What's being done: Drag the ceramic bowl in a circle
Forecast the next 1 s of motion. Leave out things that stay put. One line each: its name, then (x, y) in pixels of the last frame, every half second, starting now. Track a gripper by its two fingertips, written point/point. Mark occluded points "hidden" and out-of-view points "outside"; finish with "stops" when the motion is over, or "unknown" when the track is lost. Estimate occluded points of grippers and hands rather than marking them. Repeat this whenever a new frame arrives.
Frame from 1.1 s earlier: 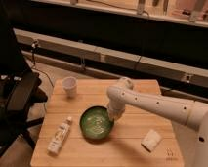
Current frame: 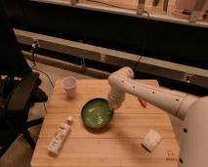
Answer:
green ceramic bowl: (97, 113) (99, 111) (102, 110)
robot's right gripper: (115, 109)/(111, 109) (117, 107)/(113, 108) (120, 107)/(115, 107)

